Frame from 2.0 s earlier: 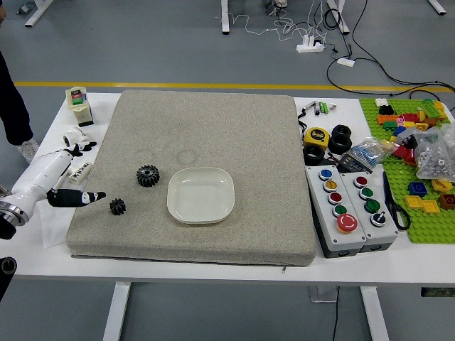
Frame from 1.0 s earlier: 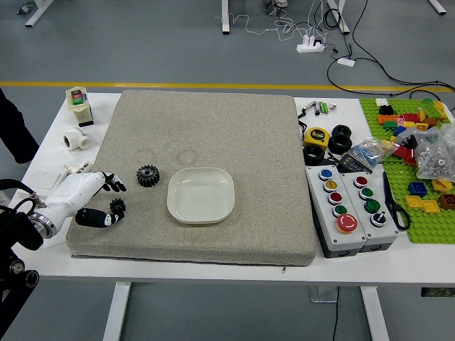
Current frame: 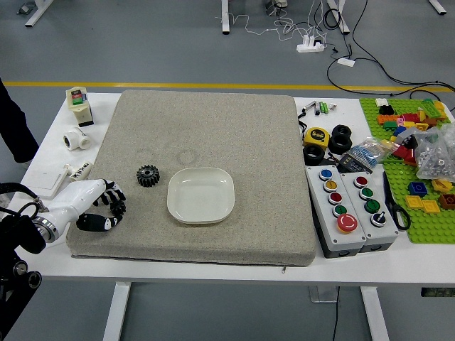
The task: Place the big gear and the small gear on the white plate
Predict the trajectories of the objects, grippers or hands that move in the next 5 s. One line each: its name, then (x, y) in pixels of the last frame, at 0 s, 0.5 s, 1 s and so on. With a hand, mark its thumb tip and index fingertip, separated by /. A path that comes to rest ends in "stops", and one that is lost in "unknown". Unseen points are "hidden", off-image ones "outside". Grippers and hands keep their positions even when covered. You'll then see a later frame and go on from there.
small black gear: (117, 207) (120, 205) (134, 194) (176, 187) (189, 183) hidden (182, 200) stops
white and black robot hand: (121, 217)/(124, 200) (124, 212)/(126, 197) (139, 201)/(140, 185) (180, 195)/(183, 180) (193, 191)/(196, 175) (189, 200)/(194, 160) (161, 188)/(168, 151) (155, 186)/(162, 153) (152, 189)/(159, 158) (153, 191)/(158, 162) (153, 190)/(157, 166)

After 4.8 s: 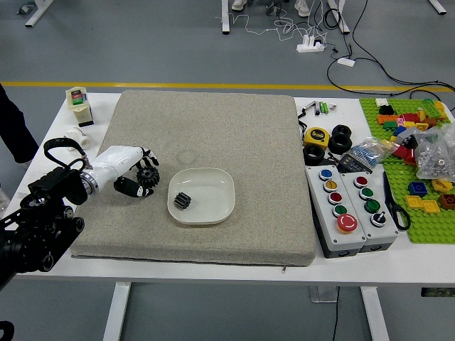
big black gear: (148, 177) (147, 177) (153, 162) (203, 171) (205, 181) (204, 187) stops
white and black robot hand: (153, 191)/(158, 165) (153, 189)/(156, 168) (159, 173)/(161, 151) (207, 183)/(212, 160) (208, 193)/(214, 170) (207, 204)/(216, 170) (212, 182)/(216, 139) (172, 130)/(160, 96) (85, 114)/(90, 108) (21, 268)/(38, 100) (18, 271)/(35, 107)

